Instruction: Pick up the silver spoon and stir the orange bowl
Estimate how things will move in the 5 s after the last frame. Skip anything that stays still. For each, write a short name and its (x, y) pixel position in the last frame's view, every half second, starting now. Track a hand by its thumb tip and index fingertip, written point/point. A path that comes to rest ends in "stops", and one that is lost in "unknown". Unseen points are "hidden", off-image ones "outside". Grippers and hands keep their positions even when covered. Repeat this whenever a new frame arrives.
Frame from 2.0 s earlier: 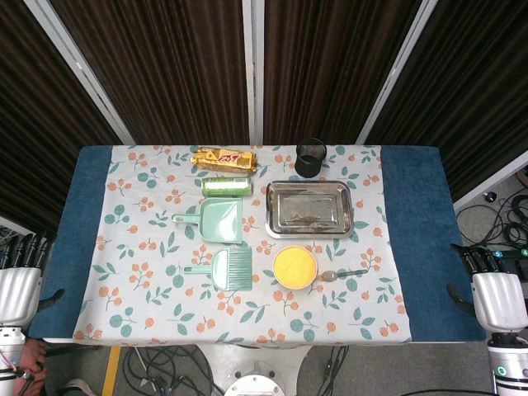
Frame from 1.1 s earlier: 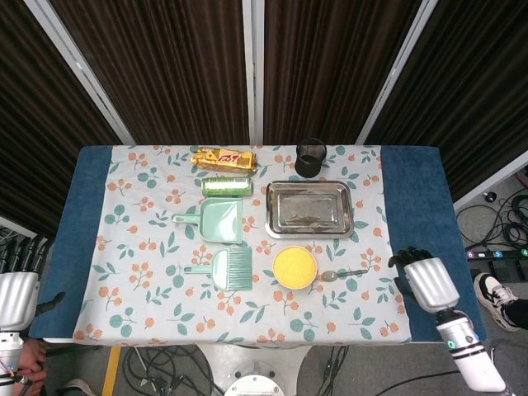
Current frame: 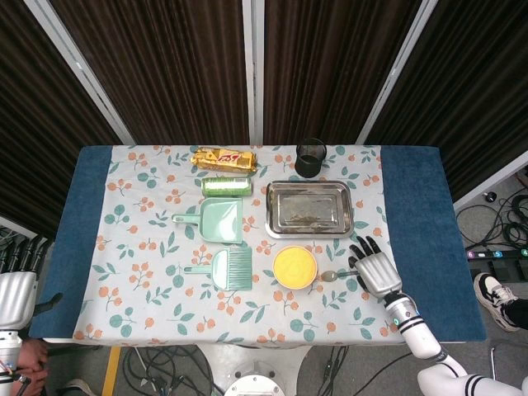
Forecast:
silver spoon: (342, 275) (342, 275) (342, 275) (344, 276) (332, 258) (313, 253) (304, 255) (295, 259) (298, 254) (302, 253) (298, 258)
left robot hand: (62, 295)/(50, 240) (60, 295)/(49, 241) (57, 298)/(46, 243) (56, 298)/(45, 243) (57, 298)/(45, 243) (55, 300)/(42, 245) stops
right robot hand: (359, 275)/(351, 266) (356, 275)/(350, 268) (354, 274)/(349, 270) (353, 269)/(348, 265) (337, 250)/(332, 246) (316, 246)/(308, 243) (305, 248)/(295, 246) (296, 252)/(285, 254) (304, 249)/(295, 247) (304, 247)/(295, 249) (302, 251)/(292, 252)

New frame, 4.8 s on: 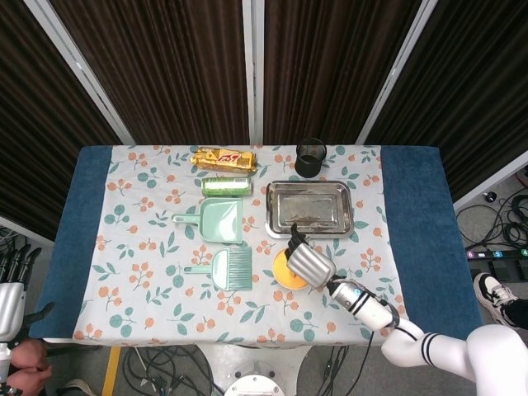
silver spoon: (298, 259) (298, 256) (299, 255) (301, 255) (298, 254) (293, 256) (296, 251) (299, 248) (298, 249) (295, 249) (302, 239)
right robot hand: (301, 252)/(290, 254) (304, 250)/(295, 249) (306, 248)/(297, 247) (306, 245)/(295, 248) (302, 245)/(294, 247) (297, 247)/(289, 248) (302, 242)/(294, 243) (306, 239)/(297, 241) (304, 239)/(295, 241) (302, 237)/(293, 239) (312, 229)/(301, 231)

